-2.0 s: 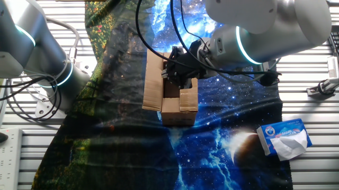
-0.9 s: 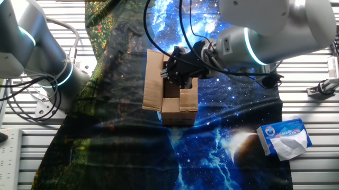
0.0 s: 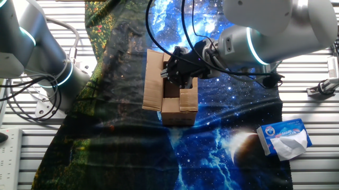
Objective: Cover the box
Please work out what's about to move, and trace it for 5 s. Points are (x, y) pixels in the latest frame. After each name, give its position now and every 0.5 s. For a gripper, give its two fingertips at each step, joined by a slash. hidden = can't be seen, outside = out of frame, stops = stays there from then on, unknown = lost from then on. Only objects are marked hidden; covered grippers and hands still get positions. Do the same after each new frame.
gripper: (162, 76)/(162, 76) (162, 75)/(162, 75) (163, 74)/(163, 74) (162, 79)/(162, 79) (161, 85)/(161, 85) (160, 91)/(160, 91) (159, 94)/(159, 94) (159, 96)/(159, 96) (157, 104)/(157, 104) (156, 107)/(156, 107) (156, 108)/(156, 108)

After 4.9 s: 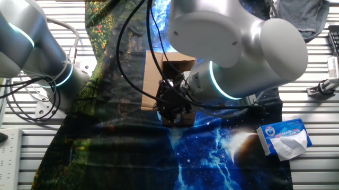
gripper: (156, 108)/(156, 108) (157, 105)/(157, 105) (158, 102)/(158, 102) (158, 101)/(158, 101) (161, 93)/(161, 94) (161, 87)/(163, 93) (162, 85)/(163, 90) (164, 83)/(164, 84) stops

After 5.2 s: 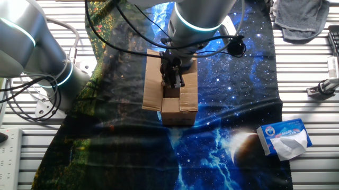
gripper: (164, 83)/(164, 83) (164, 83)/(164, 83) (164, 83)/(164, 83) (164, 83)/(164, 83) (165, 77)/(165, 77) (166, 77)/(166, 77) (165, 77)/(165, 77) (166, 79)/(166, 79) stops

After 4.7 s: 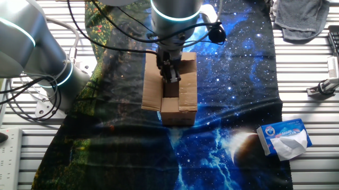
gripper: (166, 80)/(166, 80) (165, 79)/(165, 79) (166, 80)/(166, 80) (166, 80)/(166, 80) (166, 76)/(166, 76) (185, 68)/(185, 68) (187, 68)/(187, 68) (187, 68)/(187, 68) (187, 67)/(187, 67) (186, 66)/(190, 68) (185, 66)/(190, 68)

